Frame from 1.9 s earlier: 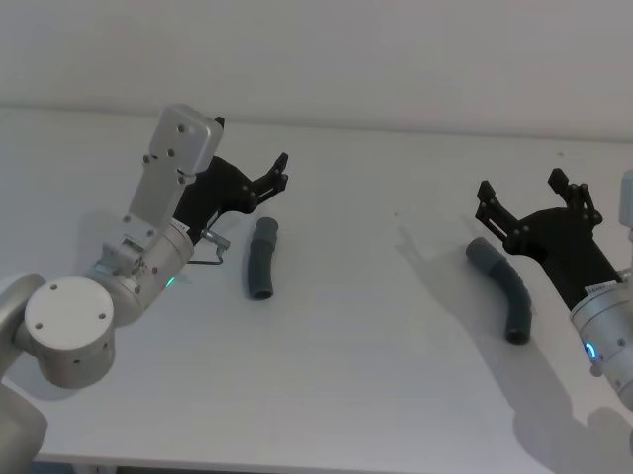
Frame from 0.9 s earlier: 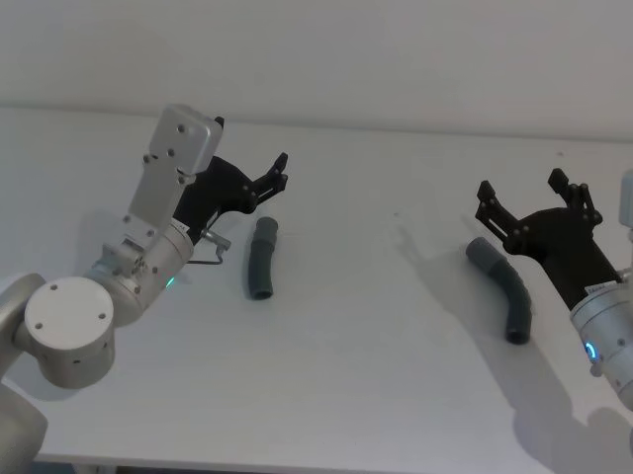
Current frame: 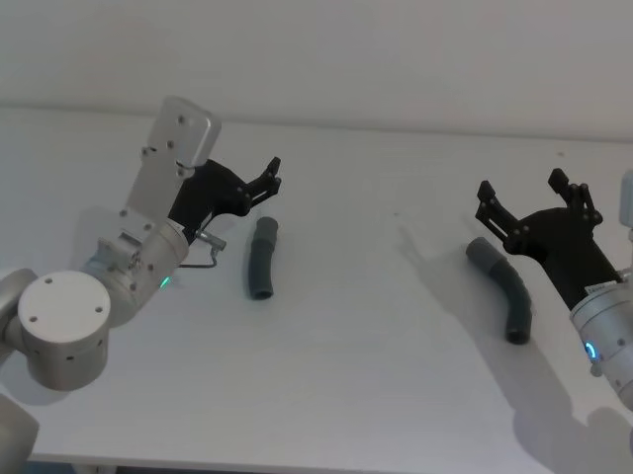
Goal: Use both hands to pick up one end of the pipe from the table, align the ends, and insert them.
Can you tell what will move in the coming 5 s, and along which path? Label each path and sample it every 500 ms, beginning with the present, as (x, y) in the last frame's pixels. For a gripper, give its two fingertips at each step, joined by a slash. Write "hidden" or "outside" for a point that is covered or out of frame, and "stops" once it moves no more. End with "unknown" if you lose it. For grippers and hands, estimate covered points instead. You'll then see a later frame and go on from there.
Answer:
robot's left gripper: (214, 127)/(276, 163) (199, 159)/(261, 194) (190, 187)/(253, 215) (203, 204)/(266, 228) (207, 215)/(270, 238) (217, 217)/(279, 239) (225, 221)/(286, 242) (229, 221)/(291, 239) (233, 222)/(295, 239) (229, 233)/(291, 247) (229, 237)/(286, 249)

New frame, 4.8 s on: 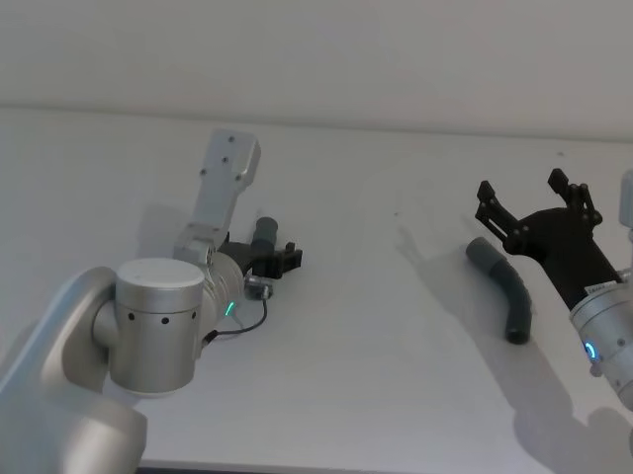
robot's left gripper: (227, 236)/(289, 250) (237, 240)/(277, 248) (245, 242)/(267, 246) stops
robot's right gripper: (483, 184)/(553, 170) (483, 184)/(553, 170) (483, 184)/(553, 170) (479, 186)/(548, 169) (477, 205)/(547, 184) (480, 237)/(550, 227) (477, 259)/(545, 250) (479, 268)/(545, 258) (477, 274)/(540, 264) (472, 278)/(535, 267) (467, 281)/(529, 269)

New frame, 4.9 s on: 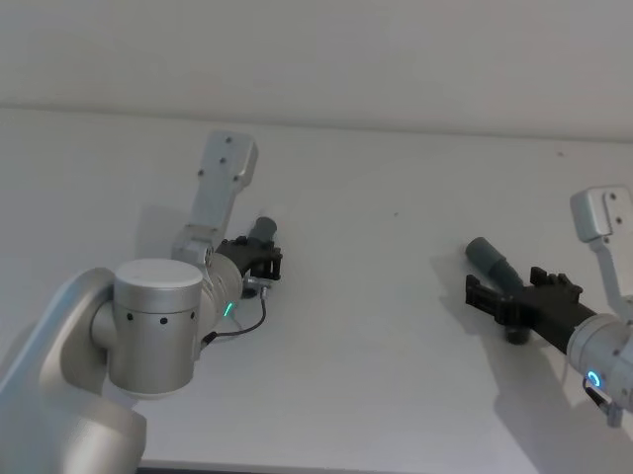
gray corrugated pipe with white connector: (256, 252) (256, 252) (257, 250) (258, 245) (260, 240) (268, 220) (284, 177) (300, 143) (311, 151) (320, 172) (329, 200)
curved gray corrugated pipe with socket: (505, 286) (505, 286) (503, 284) (496, 279) (490, 275) (489, 258) (496, 225) (506, 202) (516, 220) (516, 236) (513, 244)
robot's left gripper: (245, 242)/(267, 247) (245, 242)/(267, 247) (245, 242)/(267, 247) (245, 242)/(267, 247) (246, 241)/(268, 246) (253, 204)/(276, 209) (272, 147)/(295, 155) (291, 130)/(313, 142) (302, 138)/(320, 154) (312, 161)/(324, 182) (323, 188)/(330, 212)
robot's right gripper: (469, 280)/(531, 268) (463, 284)/(525, 273) (471, 283)/(514, 275) (485, 282)/(501, 278) (485, 280)/(496, 278) (483, 243)/(494, 241) (490, 192)/(501, 188) (498, 194)/(507, 188) (509, 216)/(517, 207) (508, 235)/(514, 224) (502, 245)/(508, 235)

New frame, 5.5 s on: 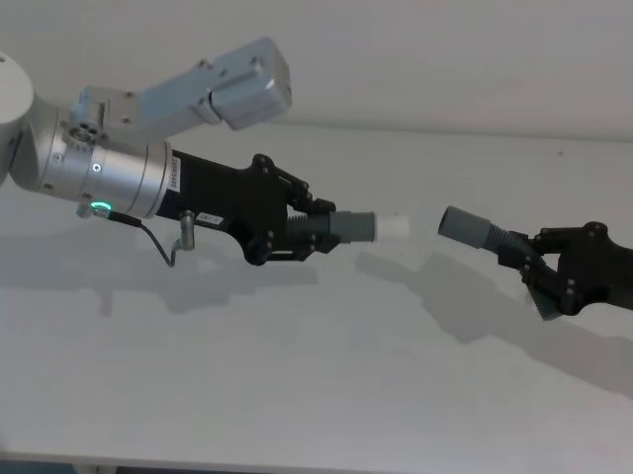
gray corrugated pipe with white connector: (338, 229) (341, 230) (344, 232) (355, 241) (356, 240) (349, 238) (341, 241) (336, 243) stops
curved gray corrugated pipe with socket: (509, 253) (507, 261) (504, 270) (502, 277) (503, 279) (504, 277) (504, 276) (501, 275) (496, 275) (490, 276) (485, 279)
robot's left gripper: (332, 216)/(335, 242) (332, 223)/(334, 250) (337, 218)/(338, 244) (352, 230)/(352, 257) (350, 226)/(351, 252) (346, 226)/(346, 253) (335, 231)/(335, 257) (330, 230)/(330, 256) stops
robot's right gripper: (500, 250)/(505, 240) (499, 252)/(504, 242) (496, 267)/(500, 256) (495, 277)/(499, 265) (496, 280)/(499, 268) (498, 276)/(502, 264) (498, 274)/(502, 262) (494, 275)/(498, 263) (485, 276)/(489, 265) (480, 274)/(483, 263) (477, 280)/(480, 268)

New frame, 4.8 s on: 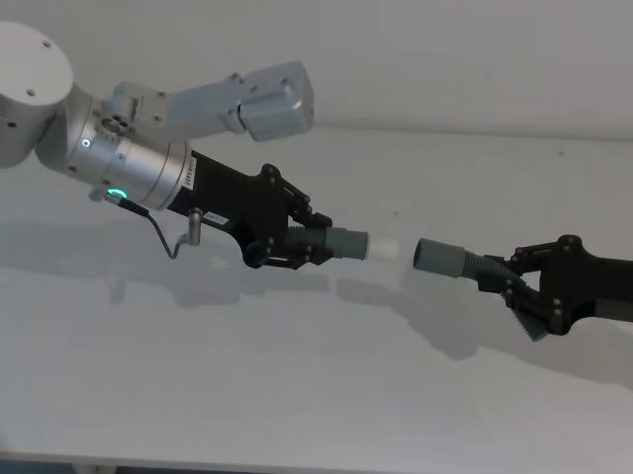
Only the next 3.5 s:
gray corrugated pipe with white connector: (331, 242) (331, 242) (331, 244) (337, 242) (343, 241) (344, 243) stops
curved gray corrugated pipe with socket: (487, 276) (483, 282) (480, 280) (479, 278) (478, 274) (479, 267) (479, 262) (479, 262)
robot's left gripper: (328, 230)/(327, 255) (326, 229)/(326, 254) (327, 231)/(326, 256) (332, 228)/(332, 253) (339, 229)/(339, 254) (341, 232)/(341, 257) stops
robot's right gripper: (478, 276)/(482, 265) (475, 283)/(478, 271) (472, 281)/(475, 269) (470, 280)/(473, 268) (469, 275)/(472, 263) (470, 267)/(474, 255) stops

